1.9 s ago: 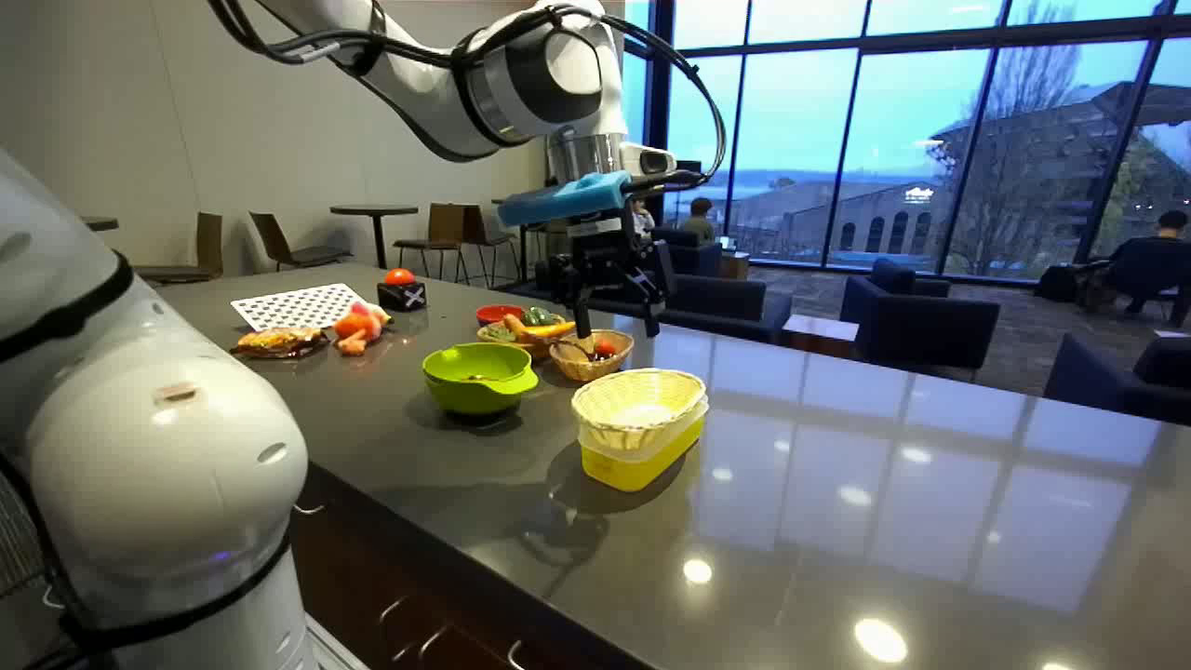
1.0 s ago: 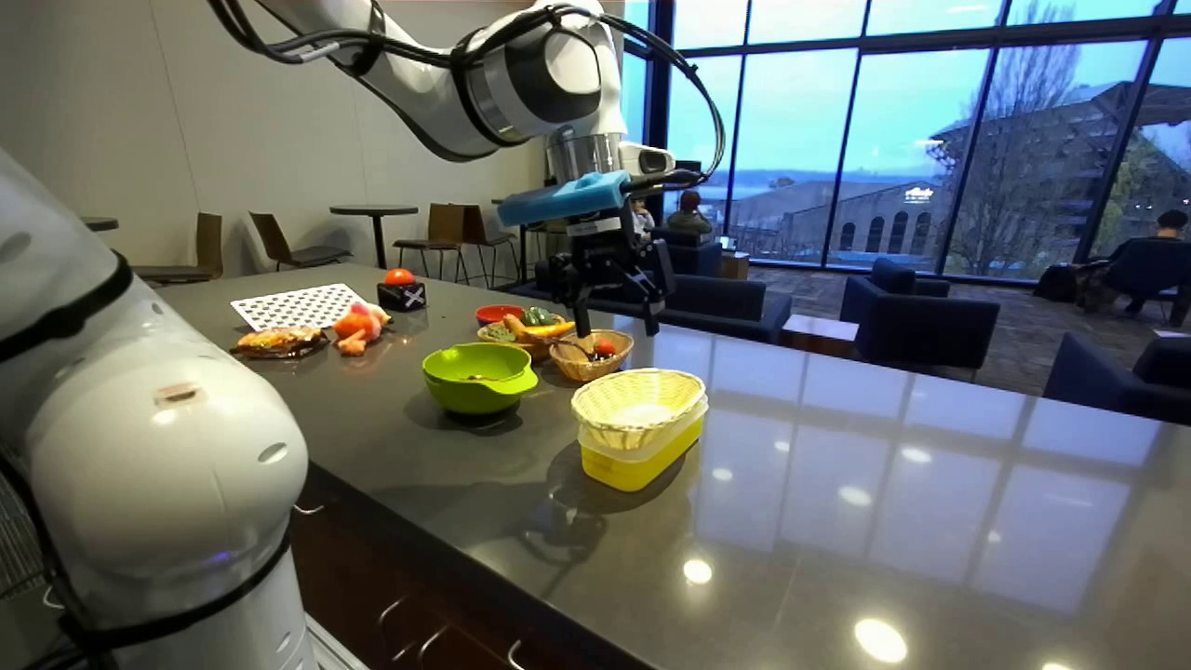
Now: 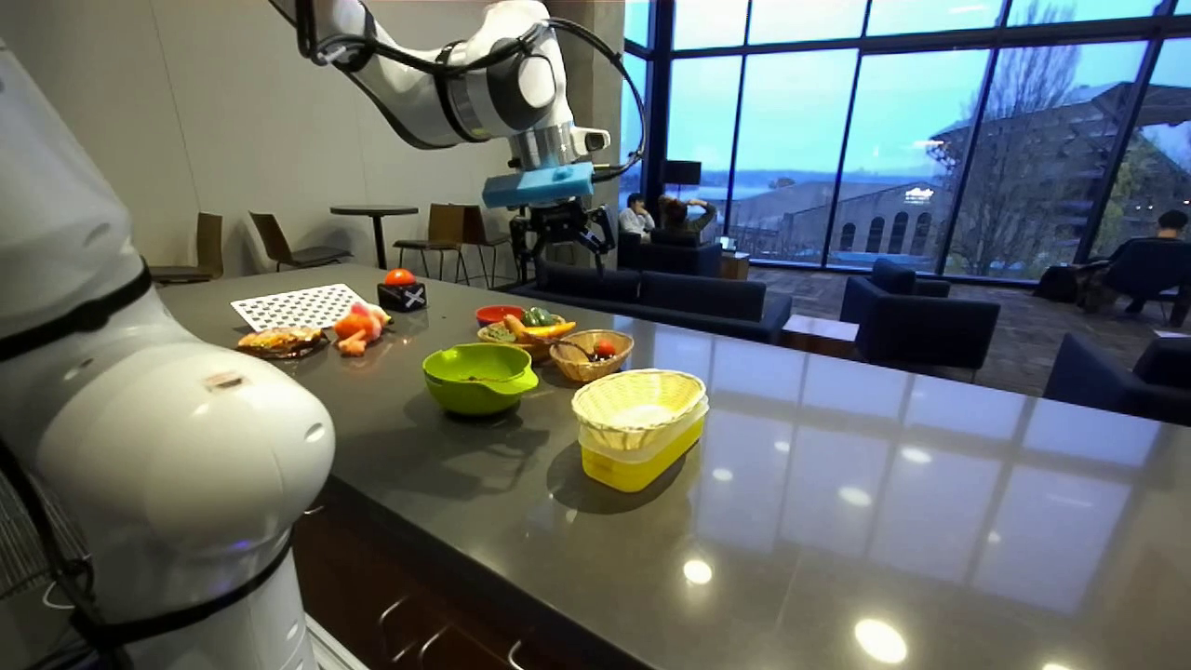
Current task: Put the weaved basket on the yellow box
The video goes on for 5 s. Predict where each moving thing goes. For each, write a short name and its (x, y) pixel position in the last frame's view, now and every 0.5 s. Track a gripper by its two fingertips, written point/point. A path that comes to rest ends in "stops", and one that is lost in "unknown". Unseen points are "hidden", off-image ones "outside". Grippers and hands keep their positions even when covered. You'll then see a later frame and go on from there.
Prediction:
gripper: (600, 278)/(546, 283) (595, 291)/(544, 294) (590, 310)/(543, 314) (609, 311)/(565, 317) (639, 327)/(595, 332) (631, 336)/(589, 340) (623, 342)/(582, 346) (625, 341)/(584, 346) (630, 358)/(589, 360) stops

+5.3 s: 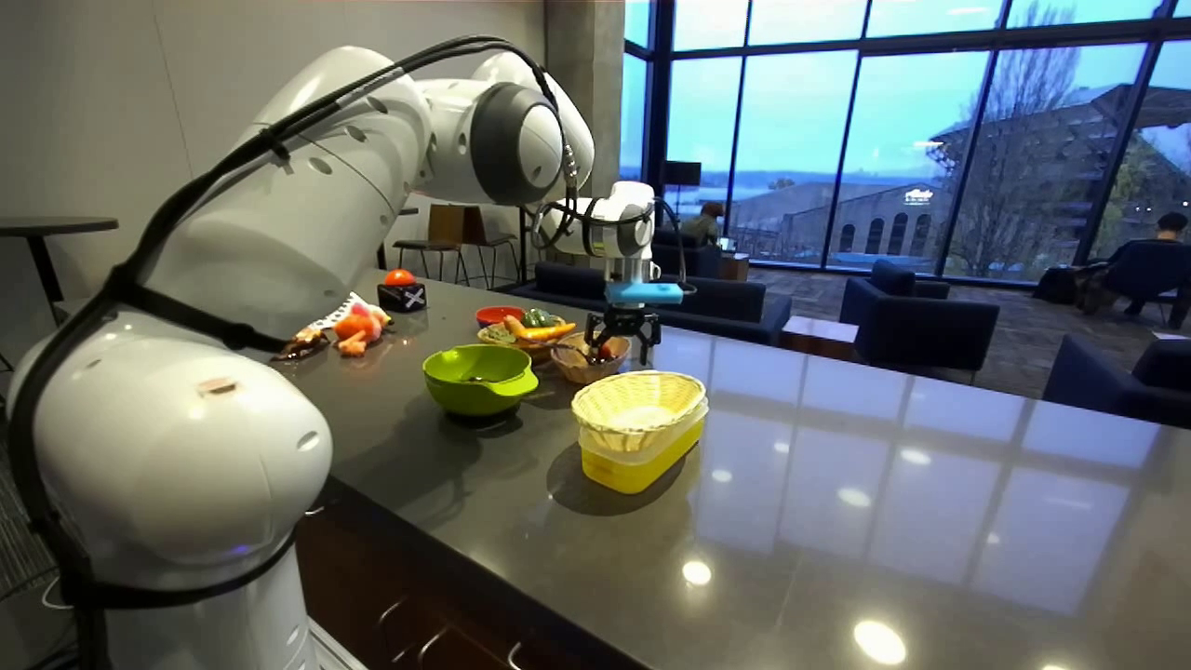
basket of toy vegetables: (527, 335) (527, 335) (526, 335) (519, 335) (519, 335) (519, 335) (518, 335) (508, 335) stops
gripper: (641, 362)/(600, 363) (641, 361)/(600, 362) (630, 358)/(590, 359) (615, 347)/(578, 350) (619, 355)/(582, 358) (621, 366)/(586, 368) (612, 367)/(596, 368) (607, 360)/(604, 360) stops

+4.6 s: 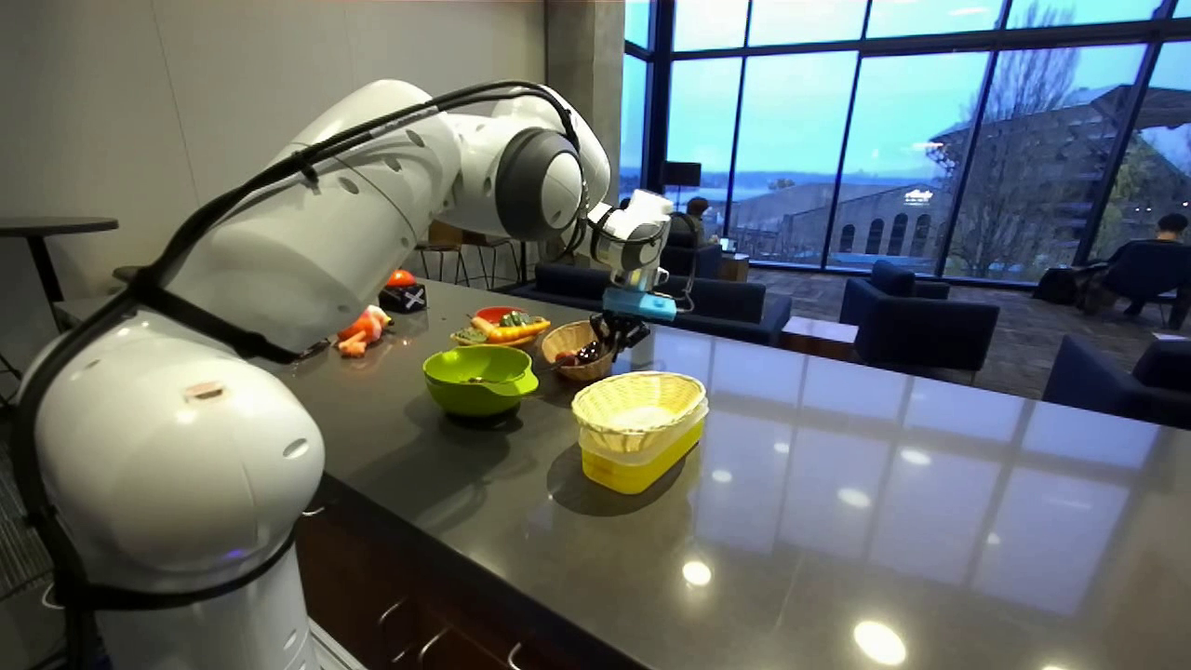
brown wicker basket: (579, 352) (574, 347) (580, 340) (593, 335) (608, 330) (617, 324) (611, 316) (593, 311) (582, 318) (575, 319) (571, 322)
gripper: (612, 358)/(609, 357) (607, 353)/(603, 351) (609, 348)/(606, 346) (626, 347)/(623, 346) (637, 343)/(633, 341) (648, 338)/(645, 336) (643, 332)/(639, 330) (623, 329)/(620, 327) (610, 343)/(607, 340) stops

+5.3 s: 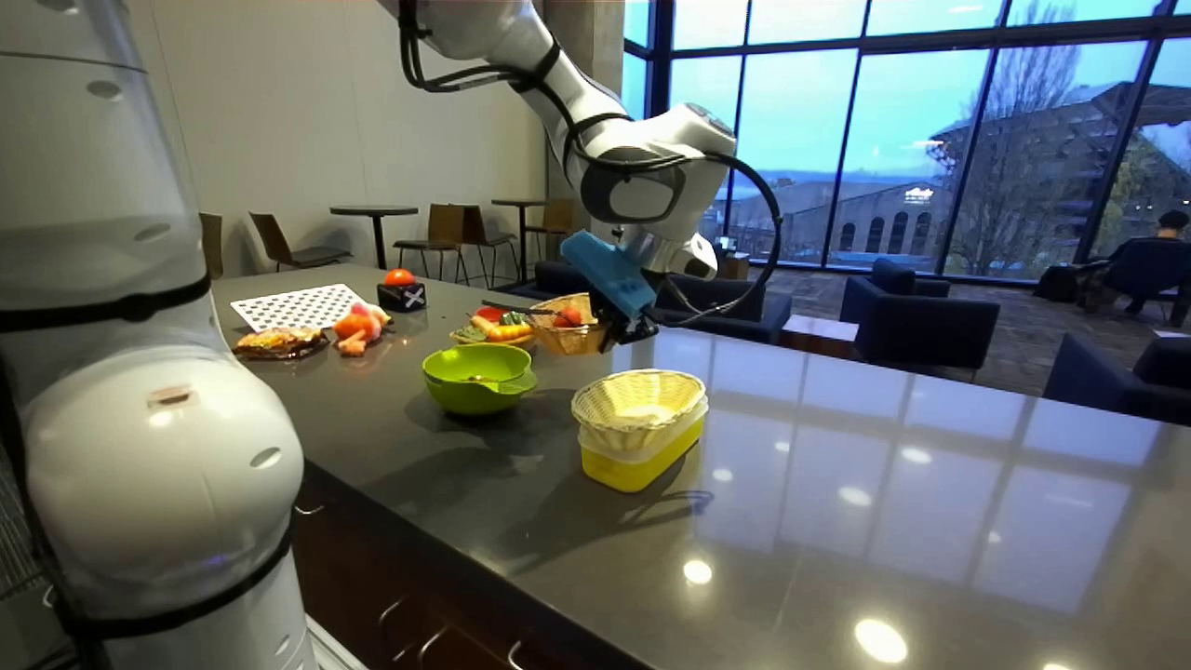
brown wicker basket: (569, 324) (573, 326) (576, 332) (581, 341) (587, 351) (593, 362) (602, 374) (605, 380) (612, 389) (619, 394) (628, 400)
gripper: (603, 351)/(600, 348) (610, 356)/(607, 352) (612, 360)/(608, 357) (614, 375)/(611, 371) (618, 387)/(614, 383) (627, 395)/(624, 391) (641, 408)/(637, 404) (644, 413)/(640, 408) (647, 421)/(643, 416) (656, 427)/(652, 423) (663, 428)/(658, 423)

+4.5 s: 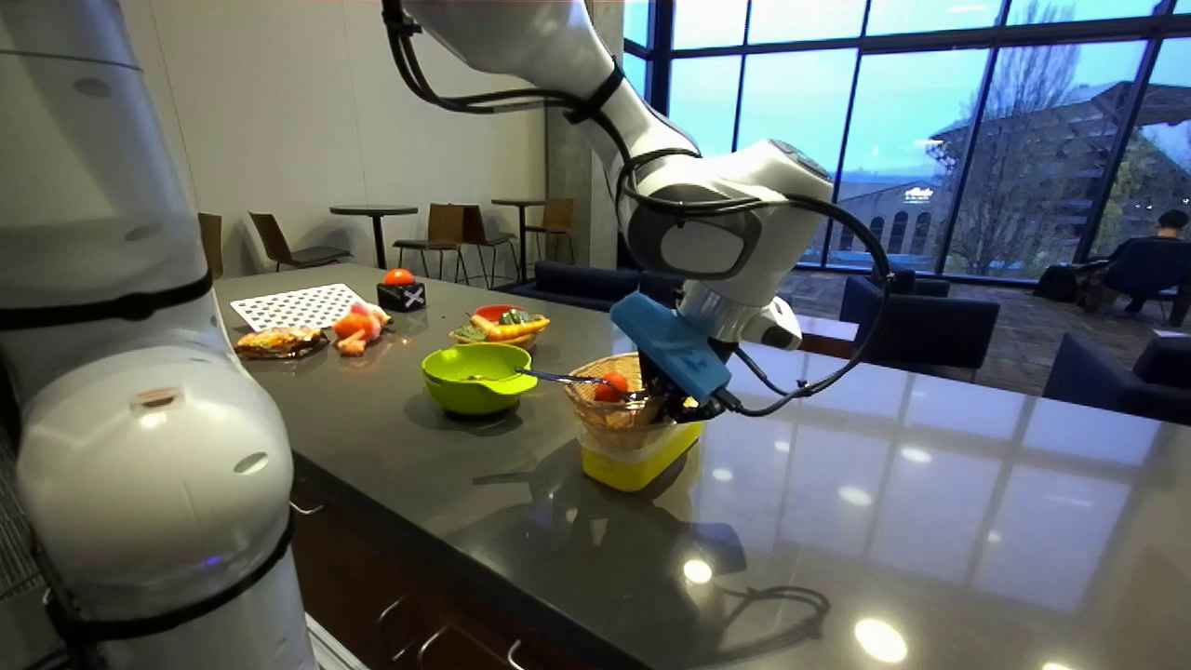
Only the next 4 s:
brown wicker basket: (620, 395) (629, 401) (638, 406) stops
gripper: (656, 427)/(652, 423) (663, 429)/(658, 423) (679, 432)/(653, 407) (695, 430)/(647, 388) (701, 416)/(651, 378) (698, 384)/(646, 352) (690, 375)/(639, 345) (688, 368)/(636, 339) (680, 340)/(626, 315)

